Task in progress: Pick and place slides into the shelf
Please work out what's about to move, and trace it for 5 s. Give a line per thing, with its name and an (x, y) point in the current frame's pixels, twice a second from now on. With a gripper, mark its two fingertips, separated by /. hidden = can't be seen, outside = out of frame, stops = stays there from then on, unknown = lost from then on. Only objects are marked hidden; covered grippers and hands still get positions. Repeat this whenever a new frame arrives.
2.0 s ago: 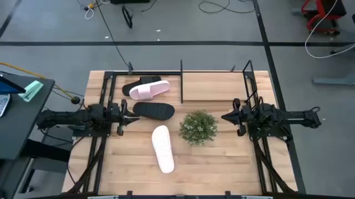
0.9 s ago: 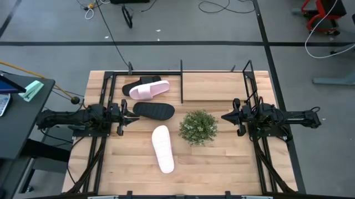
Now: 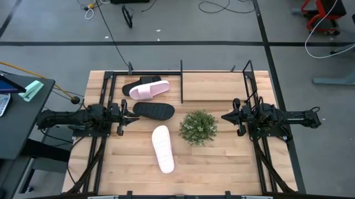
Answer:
robot's left gripper: (140, 117)/(139, 119) (140, 117)/(139, 119) (140, 117)/(139, 119) (140, 117)/(139, 119) (140, 117)/(139, 119) (140, 117)/(139, 119) (140, 117)/(139, 119) (140, 116)/(140, 119) (138, 110)/(138, 112) (136, 101)/(136, 102) (134, 98)/(134, 99)
robot's right gripper: (221, 117)/(221, 117) (221, 117)/(221, 117) (221, 117)/(221, 117) (221, 117)/(221, 117) (221, 117)/(221, 117) (221, 117)/(221, 117) (221, 117)/(221, 117) (221, 117)/(221, 117) (222, 117)/(222, 116) (223, 111)/(223, 110) (224, 108)/(223, 108)

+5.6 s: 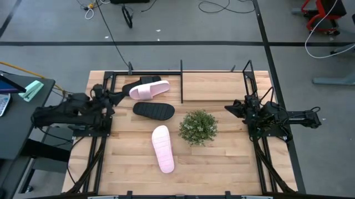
robot's left gripper: (127, 93)/(128, 93) (129, 97)/(131, 98) (125, 91)/(129, 92) (127, 89)/(131, 92) (131, 90)/(135, 94) (131, 89)/(135, 93) (128, 87)/(133, 90) (129, 91)/(136, 95) (133, 91)/(137, 94) (133, 94)/(134, 94) (128, 84)/(129, 86)
robot's right gripper: (225, 107)/(224, 107) (227, 104)/(227, 104) (222, 105)/(222, 104) (215, 110)/(215, 108) (215, 111)/(215, 107) (213, 110)/(213, 106) (211, 113)/(211, 109) (211, 113)/(211, 109) (211, 112)/(211, 108) (211, 111)/(211, 107) (210, 109)/(210, 104)

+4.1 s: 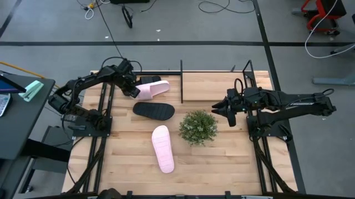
pink slide sandal: (149, 90) (146, 90) (152, 91) (165, 92) (175, 94) (176, 94) (175, 94) (175, 93) (177, 92) stops
robot's left gripper: (133, 91)/(136, 93) (132, 94)/(133, 95) (129, 81)/(130, 82) (141, 81)/(142, 83) (155, 86)/(155, 88) (155, 86)/(155, 88) (155, 85)/(155, 88) (156, 84)/(156, 86) (159, 82)/(159, 84) stops
robot's right gripper: (211, 111)/(211, 107) (211, 111)/(211, 107) (210, 107)/(210, 103) (215, 90)/(216, 86) (205, 91)/(205, 83) (191, 100)/(191, 91) (185, 98)/(185, 92) (186, 94)/(186, 90) (187, 92)/(188, 82) (188, 96)/(190, 88) (191, 98)/(192, 92)

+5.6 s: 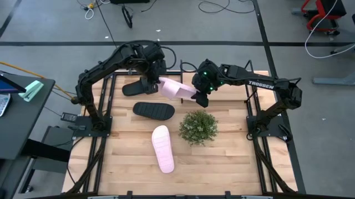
pink slide sandal: (179, 90) (178, 90) (179, 90) (185, 86) (195, 79) (205, 72) (203, 70) (195, 73) stops
robot's left gripper: (160, 81)/(160, 83) (160, 81)/(161, 83) (162, 80)/(162, 82) (158, 70)/(160, 78) (152, 50)/(156, 56) (153, 38)/(157, 43) stops
robot's right gripper: (191, 98)/(191, 94) (189, 97)/(190, 91) (189, 95)/(189, 93) (193, 89)/(193, 87) (209, 73)/(210, 72) (211, 82)/(213, 83) (203, 81)/(204, 82) (197, 84)/(198, 85) (193, 84)/(194, 86) (194, 81)/(194, 82) (195, 82)/(195, 83)

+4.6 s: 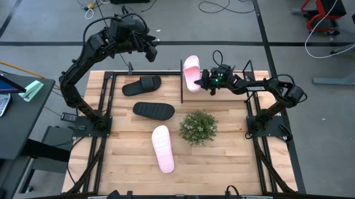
pink slide sandal: (192, 74) (193, 74) (191, 76) (190, 78) (190, 79) stops
robot's right gripper: (194, 82)/(195, 83) (195, 82)/(195, 83) (192, 84)/(193, 85) (192, 86)/(192, 87) (191, 86)/(192, 88) (191, 85)/(192, 87) (190, 86)/(192, 89) (189, 88)/(192, 92) (190, 90)/(194, 95) stops

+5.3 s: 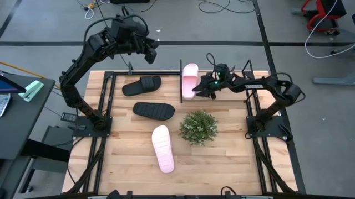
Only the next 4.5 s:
robot's left gripper: (154, 41)/(158, 45) (156, 57)/(159, 62) (168, 75)/(170, 79) (167, 103)/(169, 106) (158, 109)/(160, 111) (152, 120)/(153, 121) (151, 124)/(151, 125) (150, 130)/(150, 131) (149, 130)/(150, 132) (147, 131)/(148, 134)
robot's right gripper: (192, 90)/(196, 94) (204, 96)/(207, 97) (210, 101)/(212, 101) (209, 107)/(210, 105) (202, 106)/(202, 102) (184, 108)/(185, 102) (175, 123)/(177, 118) (172, 122)/(175, 116) (168, 120)/(172, 114) (167, 126)/(172, 120)

